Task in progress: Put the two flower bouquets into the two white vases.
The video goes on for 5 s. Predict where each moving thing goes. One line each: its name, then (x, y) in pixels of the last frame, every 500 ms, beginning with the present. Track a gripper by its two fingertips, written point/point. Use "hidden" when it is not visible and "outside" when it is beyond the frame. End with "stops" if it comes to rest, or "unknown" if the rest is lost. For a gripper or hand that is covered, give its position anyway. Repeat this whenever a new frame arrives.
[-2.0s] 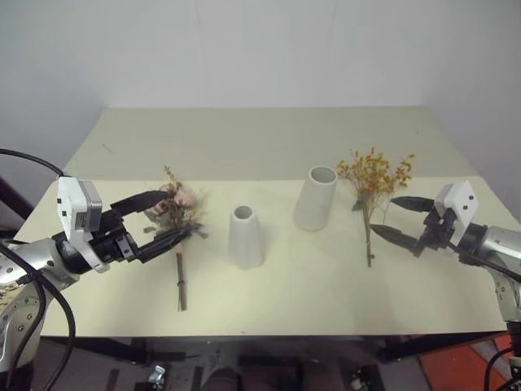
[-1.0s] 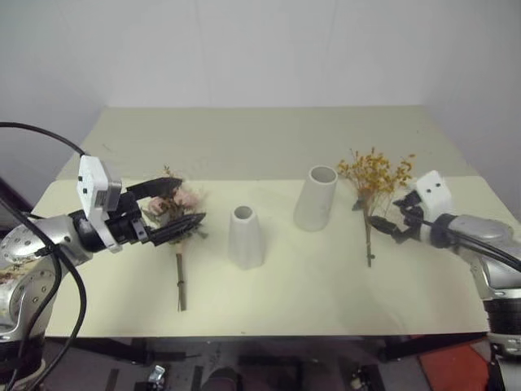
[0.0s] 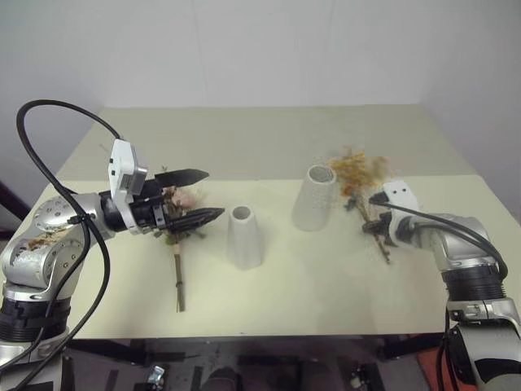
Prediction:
yellow flower bouquet: (362, 194) (399, 124) (405, 51) (355, 57) (347, 67) (342, 75) (336, 81) (334, 99) (319, 114) (318, 116) (325, 116)
left gripper: (210, 174)/(225, 209) (207, 174)/(224, 209) (205, 176)/(221, 211) (202, 174)/(220, 209) (202, 173)/(219, 209) (199, 164)/(218, 199) (195, 155)/(214, 190) (195, 153)/(213, 188) (195, 153)/(213, 188) (188, 168)/(208, 201) (153, 209)/(182, 228)
right gripper: (369, 224)/(362, 227) (382, 170)/(376, 173) (375, 89)/(369, 88) (334, 104)/(327, 104) (324, 125)/(317, 125) (317, 137)/(312, 138) (314, 146)/(308, 147) (319, 154)/(304, 160) (336, 146)/(306, 160) (343, 165)/(319, 191) (323, 191)/(315, 227)

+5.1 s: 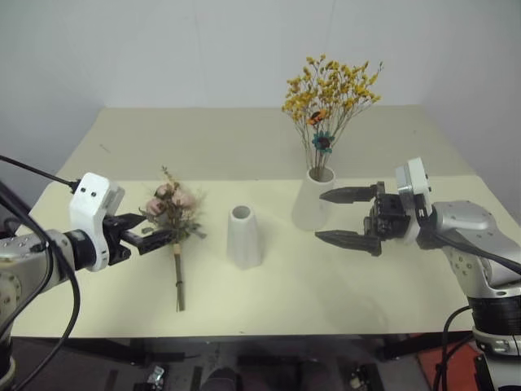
pink rose bouquet: (177, 227) (177, 227) (176, 227) (168, 209) (161, 135) (191, 108) (221, 81) (241, 71) (243, 84) (243, 99) (245, 106)
left gripper: (147, 217)/(177, 234) (161, 242)/(182, 249) (181, 250)/(194, 258) (167, 233)/(172, 236) (169, 181)/(174, 184) (198, 159)/(204, 162) (227, 137)/(234, 140) (246, 129)/(254, 133) (244, 148)/(253, 152) (243, 166)/(251, 172) (244, 176)/(252, 181)
right gripper: (319, 196)/(314, 234) (317, 194)/(313, 230) (317, 193)/(314, 230) (317, 191)/(314, 229) (319, 191)/(315, 227) (324, 186)/(318, 223) (330, 182)/(322, 219) (333, 180)/(324, 217) stops

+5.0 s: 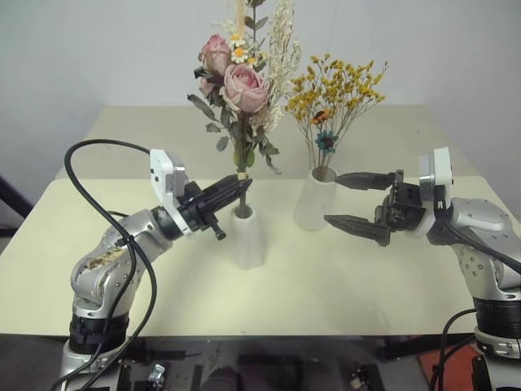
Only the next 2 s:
pink rose bouquet: (245, 106) (238, 122) (240, 124) (242, 126) (243, 127)
left gripper: (244, 176)/(252, 181) (237, 187)/(252, 197) (211, 194)/(230, 214) (180, 201)/(201, 229) (157, 209)/(178, 242)
right gripper: (333, 179)/(324, 217) (333, 179)/(323, 216) (336, 181)/(326, 217) (340, 183)/(330, 218) (347, 183)/(336, 218)

